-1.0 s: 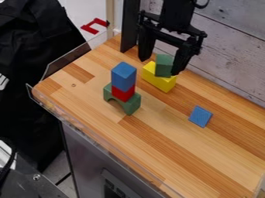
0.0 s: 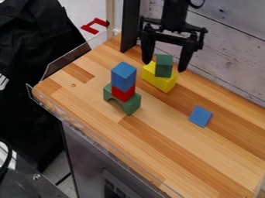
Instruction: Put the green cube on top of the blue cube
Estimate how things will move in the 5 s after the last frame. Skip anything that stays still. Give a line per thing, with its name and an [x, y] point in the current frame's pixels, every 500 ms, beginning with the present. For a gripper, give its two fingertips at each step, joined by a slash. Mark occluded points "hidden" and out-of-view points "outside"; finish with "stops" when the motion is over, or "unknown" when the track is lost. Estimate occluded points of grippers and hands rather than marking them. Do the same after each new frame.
green cube: [164, 66] [164, 66] [164, 66] [164, 66] [164, 66] [160, 58] [148, 27] [122, 18] [115, 30] [116, 42] [121, 49]
black gripper: [147, 64]/[181, 72] [147, 62]/[182, 65] [148, 63]/[180, 64] [149, 64]/[179, 66] [150, 65]/[177, 67] [149, 57]/[171, 59] [136, 21]/[156, 25] [106, 9]/[128, 13] [98, 22]/[120, 26] [98, 34]/[121, 38] [104, 42]/[126, 46]

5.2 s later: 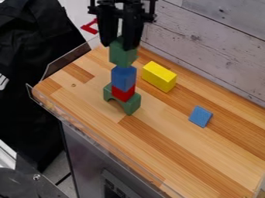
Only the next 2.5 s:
green cube: [123, 52] [124, 60] [124, 63] stops
black gripper: [106, 45]/[128, 50] [107, 52]/[129, 57] [106, 55]/[130, 61] [111, 52]/[139, 59] [120, 48]/[153, 55] [129, 43]/[167, 52]

